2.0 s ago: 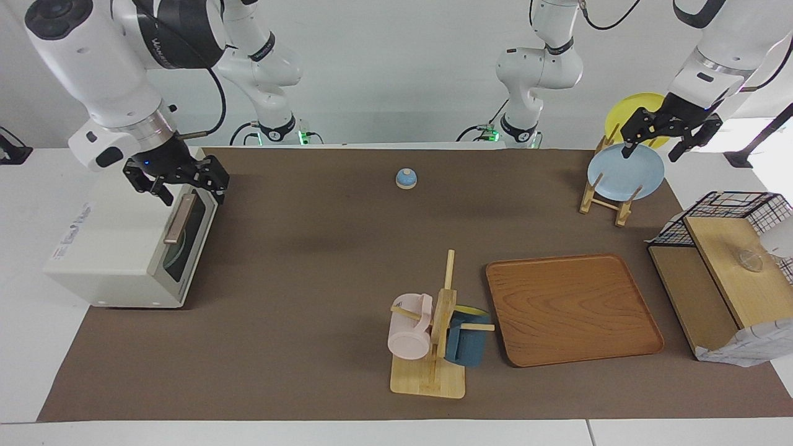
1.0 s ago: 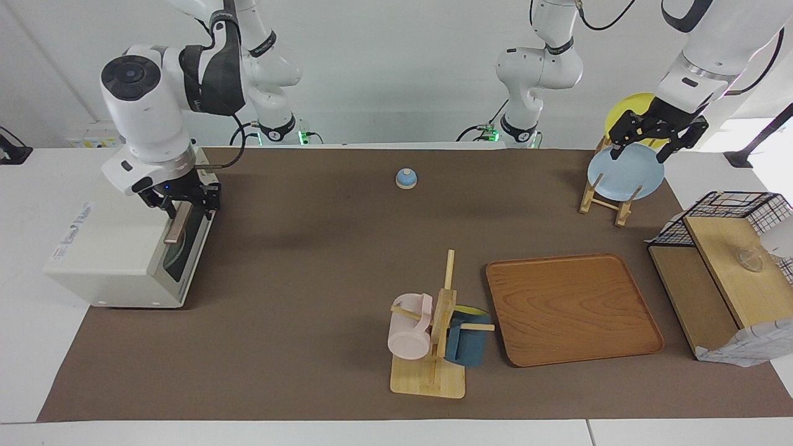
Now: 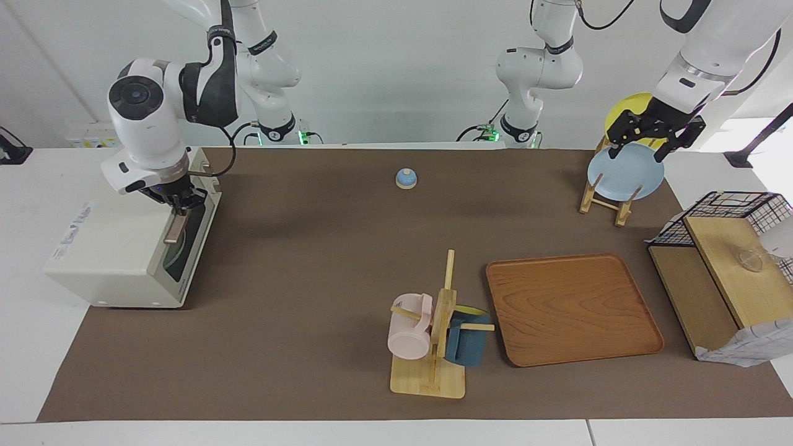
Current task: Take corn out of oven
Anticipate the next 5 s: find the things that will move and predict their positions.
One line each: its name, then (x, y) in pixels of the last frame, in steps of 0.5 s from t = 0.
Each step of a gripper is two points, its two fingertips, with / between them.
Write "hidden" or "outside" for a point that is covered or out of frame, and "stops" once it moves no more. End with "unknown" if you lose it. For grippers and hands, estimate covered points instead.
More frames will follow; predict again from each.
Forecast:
oven door with glass window: (190, 240) (190, 240) (197, 242) (213, 247) (227, 252) stops
light green plate: hidden hidden (165, 243) (172, 244) (182, 246) (187, 247) (188, 248) (188, 248) (188, 248) (186, 249) (209, 244)
yellow corn cob: hidden hidden (157, 244) (167, 244) (179, 246) (183, 247) (185, 248) (185, 248) (185, 248) (184, 250) (209, 243)
robot's right gripper: (180, 211)/(180, 211) (177, 213)/(178, 213) (205, 220)/(206, 220) (239, 237)/(240, 237) (260, 260)/(261, 260) (226, 228)/(243, 229) (210, 241)/(234, 243) (207, 237)/(229, 238) (217, 245)/(233, 244) (220, 244)/(221, 244) (248, 235)/(249, 235)

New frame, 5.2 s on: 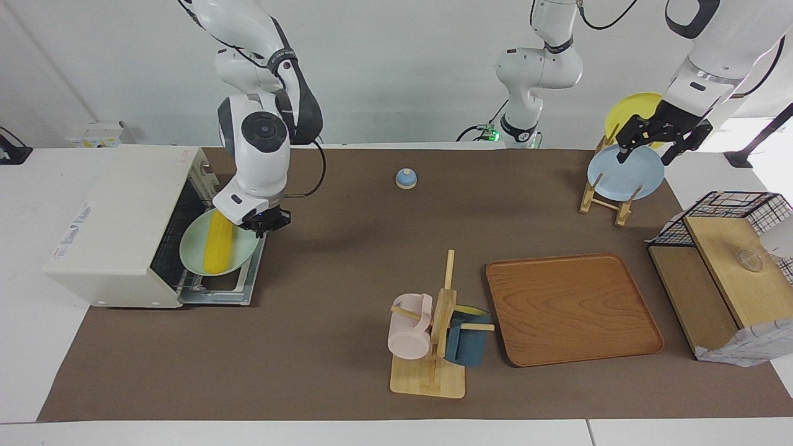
light green plate: (218, 243) (289, 225) (378, 214) (419, 224) (423, 233) stops
yellow corn cob: (218, 240) (289, 223) (377, 211) (417, 222) (423, 232) (423, 234) (423, 234) (423, 234) (423, 234) (423, 234) (440, 238)
robot's left gripper: (625, 160)/(666, 161) (645, 158)/(684, 157) (654, 157)/(692, 155) (662, 156)/(699, 152) (662, 155)/(698, 151) (661, 156)/(698, 153) (649, 159)/(687, 157) (543, 193)/(582, 194) (429, 230)/(463, 230) (410, 242)/(442, 241) (415, 248)/(434, 247)
robot's right gripper: (258, 235)/(259, 235) (326, 220)/(327, 220) (422, 203)/(423, 203) (453, 229)/(454, 229) (449, 226)/(456, 227) (382, 216)/(419, 221) (265, 233)/(309, 233) (246, 255)/(287, 252) (245, 255)/(286, 251) (204, 235)/(249, 229) (184, 225)/(231, 218)

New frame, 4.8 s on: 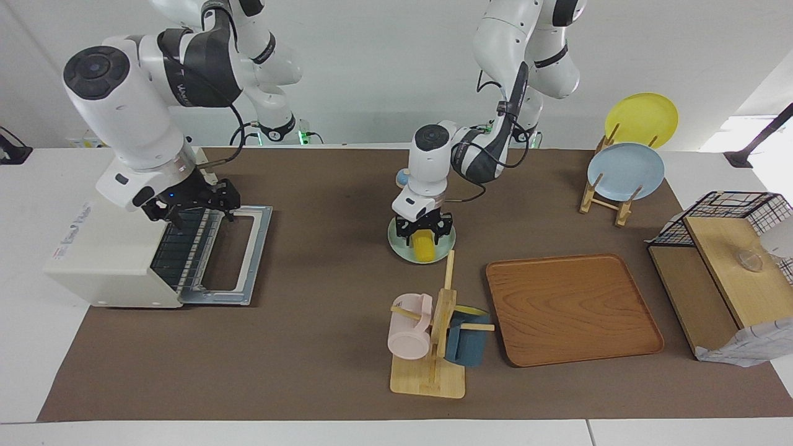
oven door with glass window: (228, 254) (228, 254) (228, 254) (228, 254) (228, 254) (228, 254) (228, 254) (227, 253) (218, 248) (212, 245) (211, 245)
yellow corn cob: (423, 234) (470, 246) (570, 285) (570, 301) stops
robot's left gripper: (409, 245)/(435, 244) (457, 254)/(478, 252) (562, 295)/(585, 295) (564, 310)/(599, 313) (583, 264)/(622, 268) (596, 250)/(636, 253) stops
robot's right gripper: (183, 225)/(229, 218) (188, 225)/(234, 218) (200, 226)/(246, 217) (216, 229)/(261, 221) (279, 261)/(301, 259) (286, 259)/(286, 259) (267, 255)/(268, 255) (263, 250)/(263, 251) (252, 240)/(252, 240) (242, 235)/(242, 235) (241, 235)/(242, 235)

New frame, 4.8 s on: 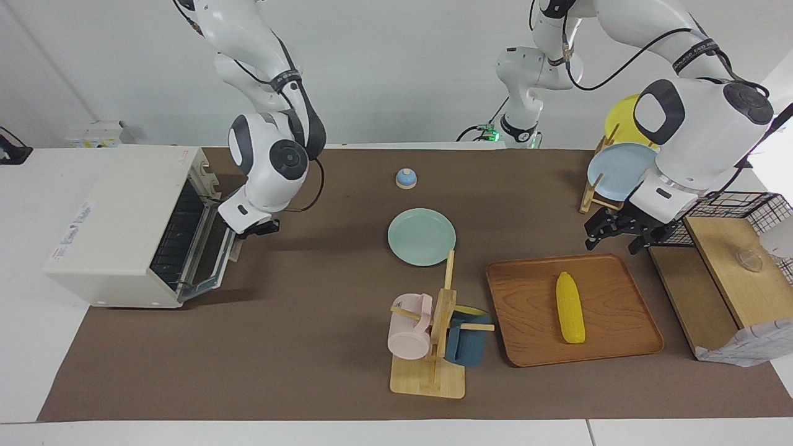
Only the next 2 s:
oven door with glass window: (212, 245) (208, 244) (199, 242) (192, 241) (190, 240)
robot's right gripper: (242, 235)/(242, 235) (238, 234)/(238, 234) (222, 228)/(222, 228) (169, 219)/(169, 219) (177, 203)/(192, 203)

